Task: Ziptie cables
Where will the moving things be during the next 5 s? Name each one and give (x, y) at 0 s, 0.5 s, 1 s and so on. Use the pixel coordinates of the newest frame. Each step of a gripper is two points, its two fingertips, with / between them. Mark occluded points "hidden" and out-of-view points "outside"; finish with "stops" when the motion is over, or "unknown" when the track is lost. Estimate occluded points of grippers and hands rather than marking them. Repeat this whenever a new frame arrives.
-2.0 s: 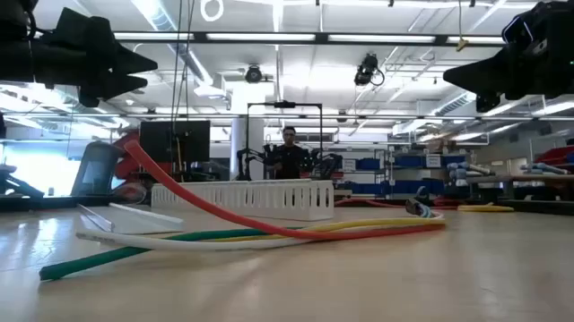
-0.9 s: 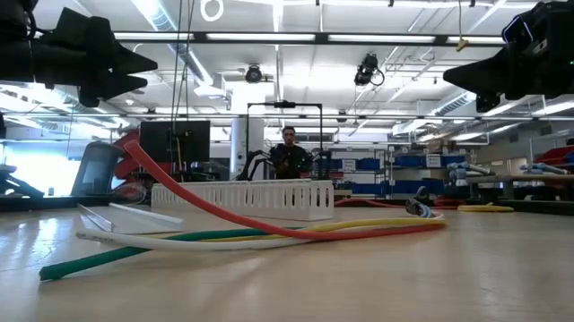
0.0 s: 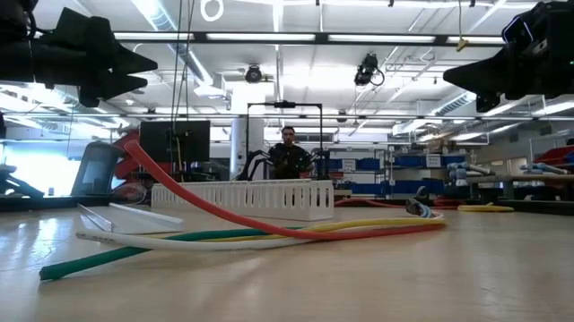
white slotted cable duct: (244, 199) (244, 199) (244, 199) (244, 199) (244, 199) (244, 199) (244, 199) (244, 199) (245, 199) (248, 199) (261, 199)
robot's left gripper: (149, 81)/(159, 65) (149, 81)/(159, 65) (149, 81)/(159, 65) (149, 78)/(158, 60) (152, 71)/(158, 52) (188, 74)/(191, 63) (277, 79)/(283, 65) (368, 122)/(386, 110) (413, 177)/(440, 168) (427, 203)/(453, 198) (480, 115)/(505, 106)

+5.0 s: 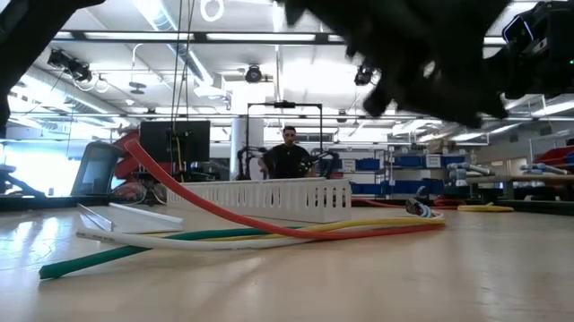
white slotted cable duct: (261, 199) (261, 199) (259, 199) (253, 199) (247, 198) (241, 198) stops
robot's left gripper: (480, 115)/(505, 106) (319, 129)/(325, 134) (317, 216)/(324, 225) (341, 202)/(350, 208) (375, 170)/(387, 174) (319, 180)/(325, 191) (260, 159)/(265, 162) (246, 169)/(249, 170) (274, 147)/(275, 147) (305, 167)/(306, 167) (313, 163)/(314, 163)
robot's right gripper: (446, 72)/(446, 73) (446, 73)/(446, 73) (446, 72)/(446, 73) (446, 73)/(446, 73) (446, 72)/(446, 73) (446, 70)/(446, 70) (436, 92)/(436, 92) (373, 158)/(373, 158) (490, 159)/(490, 159) outside outside

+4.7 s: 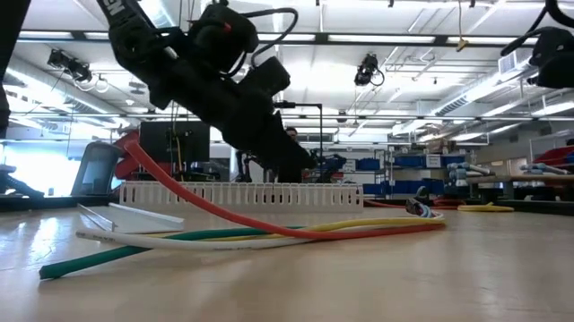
black zip tie: hidden hidden hidden hidden hidden (560, 221) (560, 221) (554, 220) (507, 229) (459, 240) (459, 240)
robot's left gripper: (313, 162)/(315, 162) (312, 164)/(314, 164) (311, 165)/(313, 165) (311, 165)/(313, 164) (311, 166)/(313, 165) (305, 170)/(306, 167) (306, 168)/(307, 164) (306, 168)/(307, 164) (290, 154)/(290, 148) (262, 149)/(260, 139) (300, 138)/(300, 125)
robot's right gripper: outside outside outside outside (560, 207)/(560, 207) (546, 193)/(547, 193) (550, 209)/(563, 207) (544, 221)/(546, 221) (498, 195)/(498, 195) (528, 206)/(528, 206) (549, 175)/(549, 175)

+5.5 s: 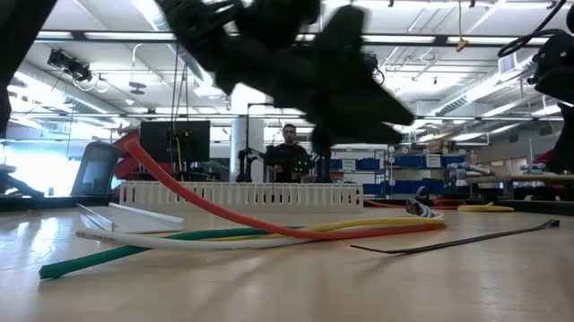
black zip tie: (459, 240) (459, 240) (421, 195) (379, 148) (343, 106) hidden (179, 66) (148, 156) (157, 154) (178, 152) (199, 150)
robot's left gripper: (409, 138)/(422, 120) (528, 181)/(568, 171) (525, 220)/(554, 222) (499, 185)/(499, 185) (437, 99)/(437, 99) outside (330, 65)/(330, 65) (255, 101)/(255, 101) (259, 92)/(259, 92) (267, 81)/(267, 81) (291, 87)/(291, 87)
robot's right gripper: (555, 166)/(555, 166) (563, 164)/(563, 164) outside outside (565, 164)/(565, 164) (565, 174)/(565, 174) (561, 178)/(561, 178) (423, 144)/(423, 144) (317, 121)/(317, 121) (307, 92)/(307, 92) (307, 90)/(307, 97)

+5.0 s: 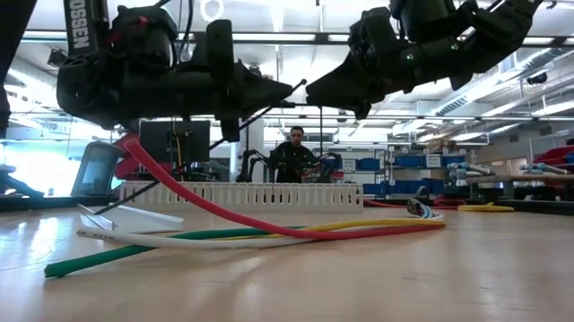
black zip tie: (201, 150) (210, 152) (214, 153) (213, 153) (219, 162) (224, 163) (230, 164) (234, 165) (236, 164) (238, 167) (255, 167)
robot's left gripper: (291, 86)/(291, 86) (294, 89)/(294, 89) (300, 90)/(300, 90) (300, 94)/(300, 92) (309, 112)/(310, 105) (328, 119)/(329, 111) (326, 118)/(327, 111) (324, 118)/(325, 111) (318, 112)/(318, 106) (318, 113)/(318, 113) (321, 111)/(321, 111)
robot's right gripper: (307, 90)/(307, 98) (306, 86)/(306, 93) (305, 80)/(305, 85) (305, 83)/(305, 84) (307, 88)/(307, 88) (309, 96)/(309, 97) (310, 97)/(310, 97) (311, 101)/(311, 101) (314, 100)/(314, 100) (315, 102)/(315, 102) (313, 87)/(312, 96)

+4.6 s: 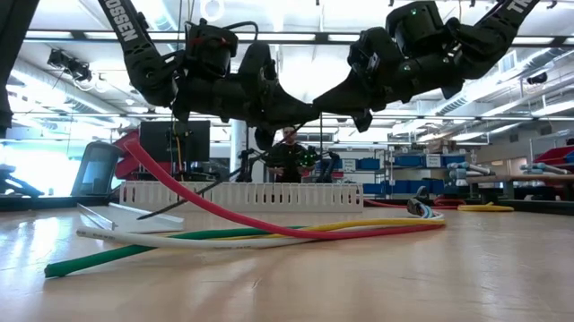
black zip tie: (238, 167) (259, 167) (261, 166) (262, 164) (265, 162) (271, 156) (280, 148) (288, 141) (299, 128) (301, 124) (302, 123)
robot's left gripper: (319, 114)/(319, 114) (318, 114)/(318, 114) (304, 120)/(304, 120) (298, 125)/(298, 125) (297, 126)/(297, 126) (295, 121)/(295, 121) (298, 112)/(298, 112) (309, 103)/(309, 103) (318, 82)/(318, 82) (318, 86)/(318, 86) (315, 86)/(315, 86)
robot's right gripper: (314, 103)/(314, 104) (315, 80)/(314, 90) (334, 98)/(331, 102) (308, 132)/(305, 119) (274, 168)/(269, 151) (268, 176)/(261, 158) (267, 174)/(266, 170) (271, 151)/(271, 150) (308, 134)/(308, 134) (307, 106)/(307, 106) (317, 106)/(317, 106)

